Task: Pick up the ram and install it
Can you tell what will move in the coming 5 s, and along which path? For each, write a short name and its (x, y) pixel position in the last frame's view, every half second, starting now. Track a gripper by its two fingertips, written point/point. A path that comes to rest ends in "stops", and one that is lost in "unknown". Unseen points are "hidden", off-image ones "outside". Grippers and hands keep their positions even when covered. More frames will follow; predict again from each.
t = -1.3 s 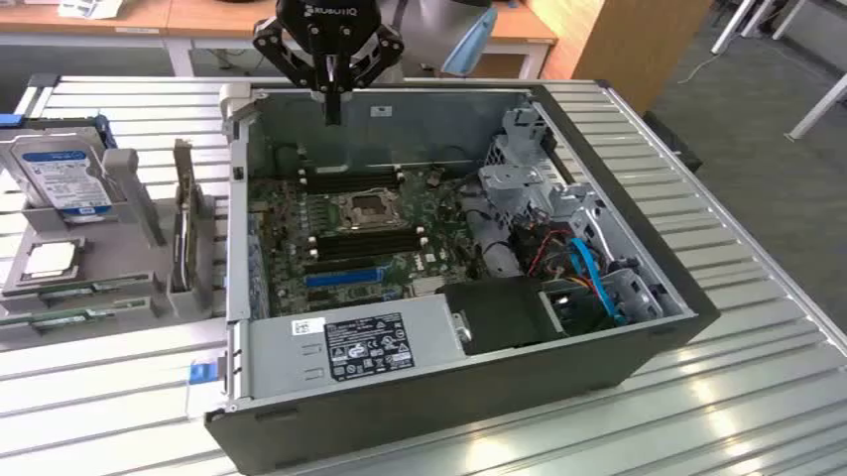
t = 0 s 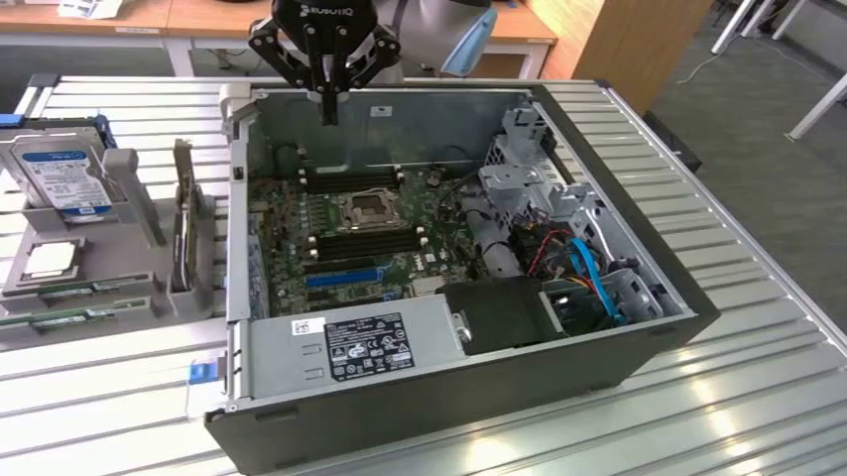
black two-finger gripper: (327, 124)/(335, 124) (324, 125)/(332, 125) (321, 125)/(329, 125) (318, 125)/(326, 125) (315, 126)/(323, 126) (311, 126)/(319, 126) (308, 126)/(316, 126) (304, 126)/(312, 126) (300, 126)/(308, 126) (295, 126)/(303, 126) (291, 126)/(299, 126)

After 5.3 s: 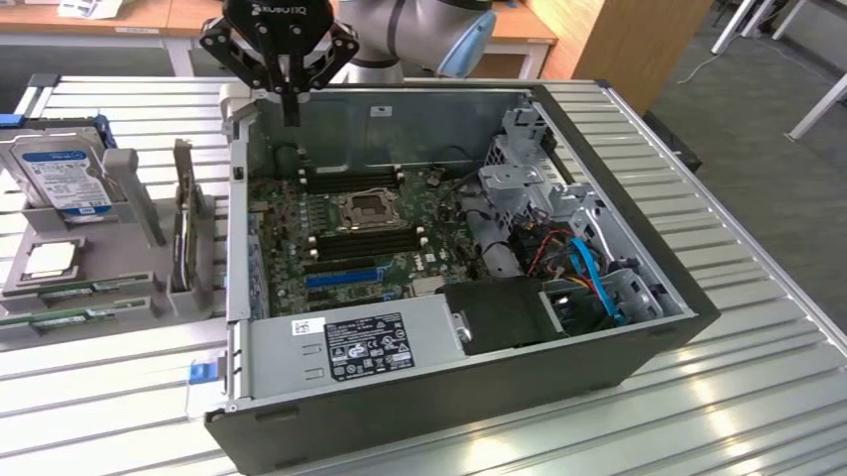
black two-finger gripper: (288, 126)/(296, 126) (284, 126)/(292, 126) (279, 127)/(287, 127) (274, 127)/(282, 127) (269, 127)/(277, 127) (264, 127)/(272, 127) (260, 127)/(268, 127) (255, 127)/(263, 127) (250, 127)/(258, 127) (244, 128)/(252, 128) (239, 128)/(247, 128)

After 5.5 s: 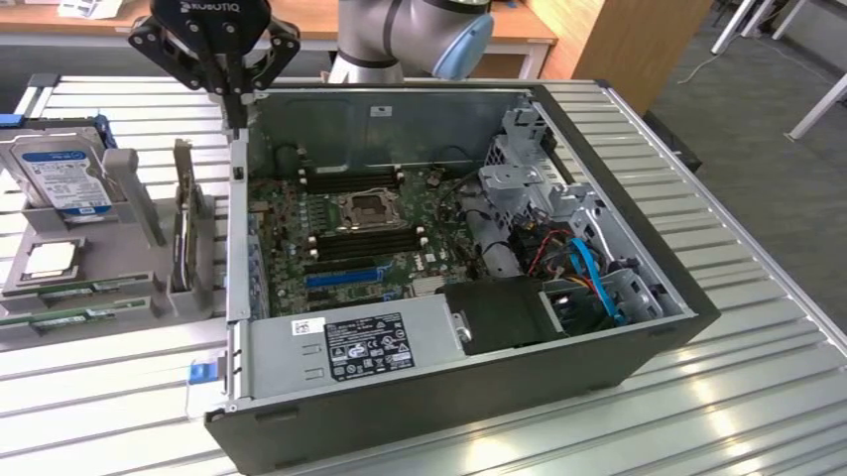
black two-finger gripper: (234, 128)/(242, 128) (230, 128)/(238, 128) (225, 128)/(233, 128) (220, 128)/(228, 128) (214, 128)/(222, 128) (209, 129)/(216, 129) (204, 130)/(212, 130) (198, 130)/(206, 130) (192, 130)/(200, 130) (187, 130)/(195, 130) (181, 130)/(189, 130)

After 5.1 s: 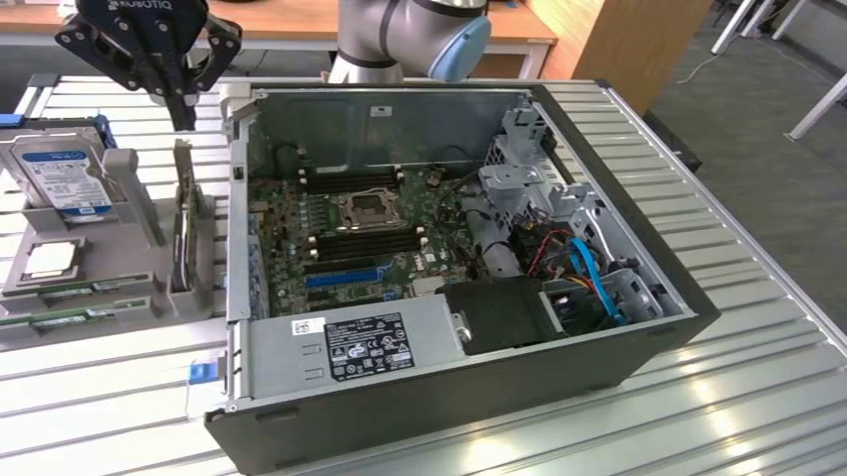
black two-finger gripper: (180, 130)/(188, 130) (174, 130)/(182, 130) (168, 130)/(176, 130) (161, 131)/(169, 131) (153, 131)/(161, 131) (146, 131)/(154, 131) (139, 131)/(147, 131) (131, 132)/(139, 132) (124, 132)/(132, 132) (116, 132)/(124, 132) (110, 133)/(118, 133)

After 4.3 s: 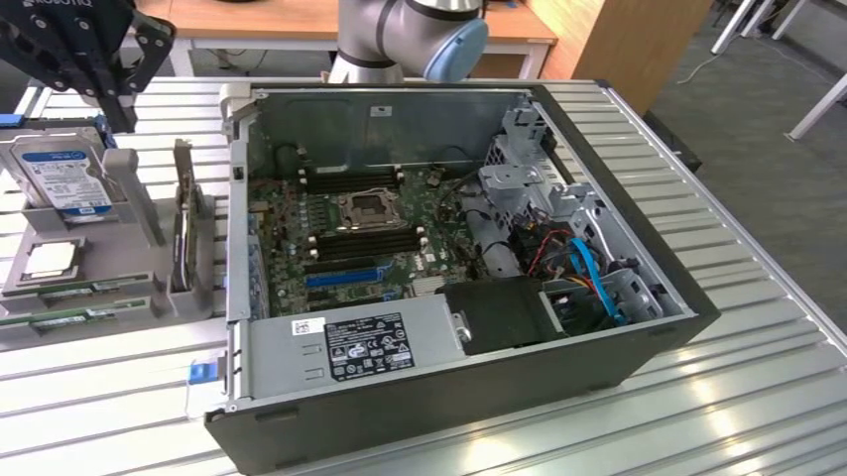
black two-finger gripper: (119, 132)/(127, 132) (112, 133)/(120, 133) (106, 133)/(114, 133) (99, 133)/(107, 133) (93, 134)/(101, 134) (82, 134)/(89, 134) (70, 134)/(78, 134) (59, 134)/(67, 134) (48, 135)/(56, 135) (37, 135)/(45, 135) (26, 136)/(34, 136)

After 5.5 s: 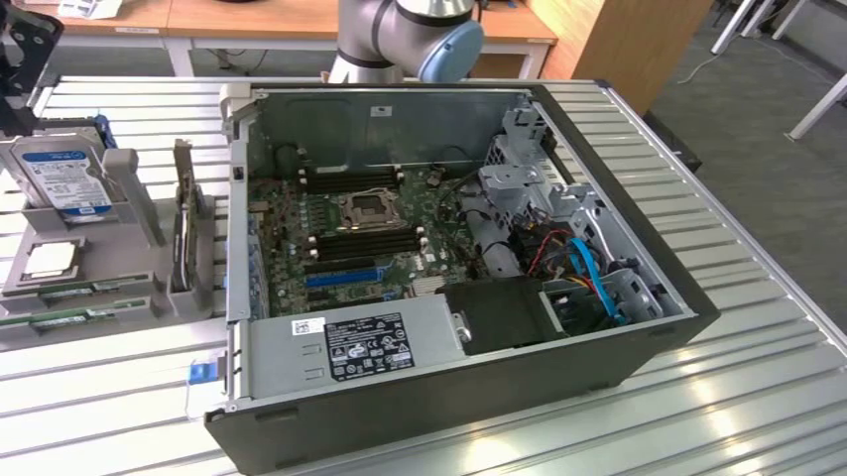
black two-finger gripper: (15, 136)/(23, 136) (5, 136)/(13, 136) (4, 137)/(12, 137) (2, 139)/(10, 139) (2, 141)/(10, 141) (1, 144)/(9, 144) (0, 146)/(8, 146) stops

